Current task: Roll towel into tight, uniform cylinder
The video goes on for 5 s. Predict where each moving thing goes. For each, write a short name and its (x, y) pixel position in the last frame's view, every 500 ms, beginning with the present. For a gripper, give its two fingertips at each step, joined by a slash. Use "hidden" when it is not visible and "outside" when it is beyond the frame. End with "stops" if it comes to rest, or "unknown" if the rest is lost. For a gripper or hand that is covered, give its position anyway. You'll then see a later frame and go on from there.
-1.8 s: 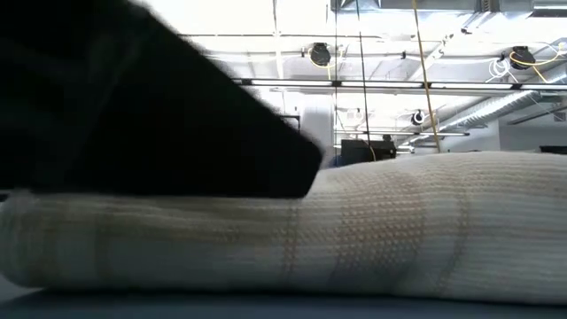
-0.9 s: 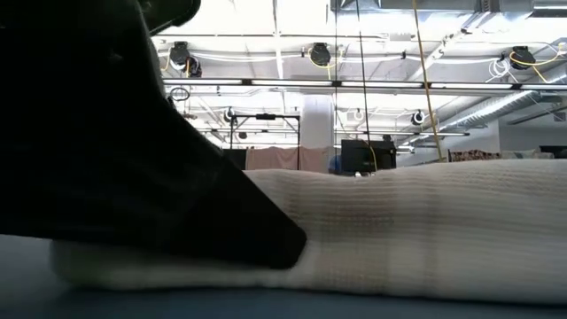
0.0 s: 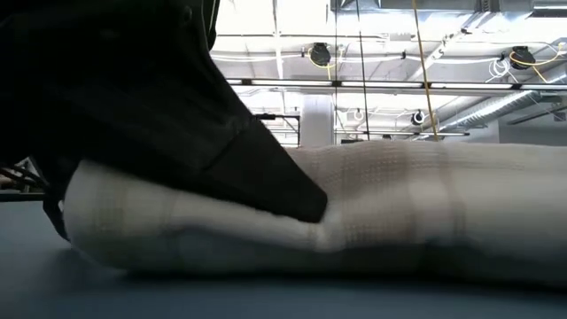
white and beige plaid towel: (323, 211) (297, 222) (282, 217) (273, 214) (283, 222) (295, 220) (304, 220) (306, 220) (301, 220) (307, 211) (312, 209)
robot's left gripper: (265, 310)/(270, 307) (262, 313)/(267, 311) (205, 222)/(211, 212) (183, 108)/(136, 36) (162, 149)/(57, 178) (187, 254)/(144, 310) (199, 270)/(195, 276) (226, 287)/(229, 286) (229, 287)/(231, 286) (271, 239)/(292, 224) (253, 66)/outside
robot's right gripper: outside outside/(563, 261) outside outside (492, 297)/(469, 301) (490, 290)/(460, 296) outside/(518, 124) outside (546, 285)/(477, 245) (514, 282)/(485, 265) outside/(540, 269)

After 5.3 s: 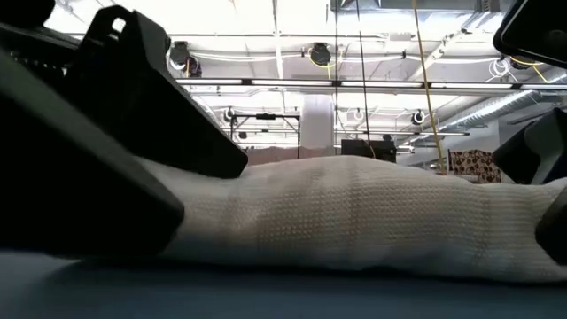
white and beige plaid towel: (315, 214) (328, 225) (323, 223) (331, 220) (338, 217) (346, 214) (332, 215) (338, 215) (337, 212) (334, 209) (340, 210)
robot's left gripper: (247, 163)/(177, 217) (262, 219)/(256, 253) (260, 262)/(262, 263) (283, 257)/(289, 254) (288, 260)/(293, 256) (290, 237)/(306, 228) (275, 82)/(271, 26) (243, 238)/(223, 300) (219, 255)/(220, 255) (220, 252)/(224, 248) (245, 248)/(251, 243)
robot's right gripper: (562, 267)/(528, 267) outside/(535, 263) outside outside outside/(521, 231) outside outside outside outside outside outside/(507, 209)

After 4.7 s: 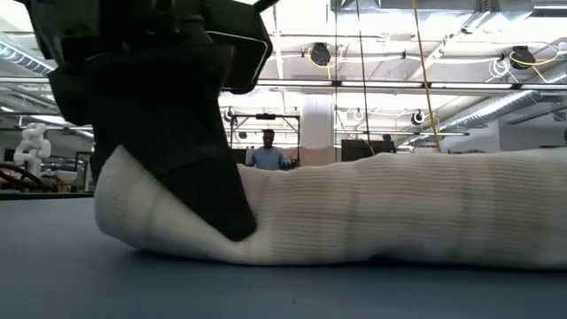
white and beige plaid towel: (337, 210) (342, 210) (343, 210) (332, 206) (338, 209) (348, 213) (357, 216) (359, 217) (359, 214) (349, 203) (346, 200)
robot's left gripper: (230, 253)/(235, 248) (249, 246)/(255, 241) (248, 224)/(267, 210) (260, 82)/(246, 19) (248, 193)/(221, 244) (262, 259)/(264, 259) (277, 270)/(283, 266) (284, 272)/(288, 269) (297, 262)/(309, 254) (290, 141)/(308, 97) (314, 103)/(343, 55)
robot's right gripper: outside outside/(504, 239) outside/(528, 290) (557, 284)/(535, 277) (554, 243)/(533, 242) (554, 234)/(518, 231) outside outside/(565, 193) outside/(523, 240) outside outside/(556, 273)

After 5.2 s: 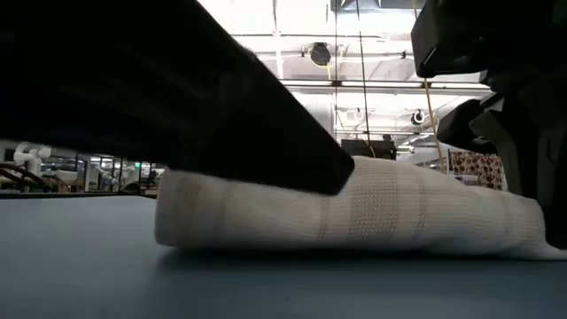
white and beige plaid towel: (346, 200) (350, 209) (354, 211) (358, 212) (361, 214) (361, 214) (357, 213) (346, 204) (334, 195) (332, 195) (329, 213)
robot's left gripper: (310, 166)/(340, 173) (290, 235)/(301, 251) (275, 258)/(279, 259) (275, 265)/(279, 266) (282, 266)/(287, 264) (283, 269)/(289, 267) (287, 265)/(293, 263) (263, 155)/(286, 108) (284, 1)/outside (292, 148)/(312, 168) (297, 198)/(302, 205)
robot's right gripper: (565, 267)/(550, 265) (559, 244)/(544, 243) outside/(549, 236) outside outside outside/(560, 201) outside/(513, 232) outside outside (547, 221)/(537, 225) (538, 220)/(527, 224)

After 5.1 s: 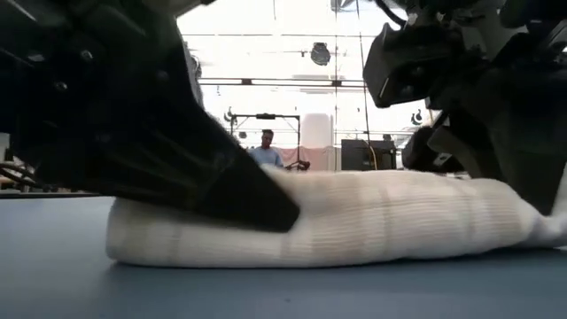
white and beige plaid towel: (328, 217) (332, 216) (341, 218) (341, 219) (327, 207) (309, 191) (309, 193) (312, 193) (315, 191) (317, 194) (319, 197)
robot's left gripper: (283, 220)/(284, 222) (252, 236)/(254, 236) (254, 260)/(258, 260) (254, 264)/(257, 264) (260, 118)/(277, 89) (266, 84)/(270, 66) (249, 153)/(251, 170) (243, 196)/(247, 226) (247, 206)/(246, 228) (248, 93)/(247, 110) (244, 183)/(239, 238)
robot's right gripper: (527, 217)/(513, 222) outside/(508, 158) outside/(469, 204) (544, 270)/(476, 243) (544, 253)/(538, 253) (453, 182)/(447, 188) (441, 188)/(436, 194) (441, 188)/(436, 194) (444, 190)/(439, 196) stops

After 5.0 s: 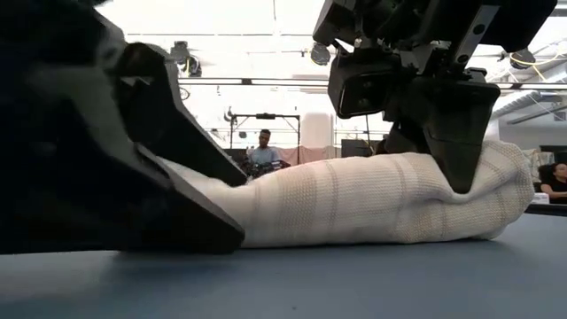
white and beige plaid towel: (319, 197) (325, 201) (329, 203) (332, 205) (335, 206) (332, 210) (341, 184) (332, 195) (337, 203) (334, 203) (332, 204)
robot's left gripper: (244, 183)/(239, 238) (241, 220)/(243, 256) (237, 232)/(238, 236) (215, 247)/(217, 249) (248, 260)/(251, 260) (250, 260)/(256, 260) (246, 164)/(264, 152) (255, 74)/(258, 49) (267, 190)/(270, 232) (257, 223)/(260, 228) (241, 245)/(246, 245)
robot's right gripper: (447, 191)/(442, 197) (444, 202)/(439, 208) (447, 172)/(429, 188) (542, 113)/(461, 122) (517, 188)/(447, 165) (508, 260)/(448, 234) (527, 267)/(495, 260) (505, 243)/(497, 247) (500, 237)/(491, 242) (495, 217)/(478, 228) (540, 149)/(481, 153)

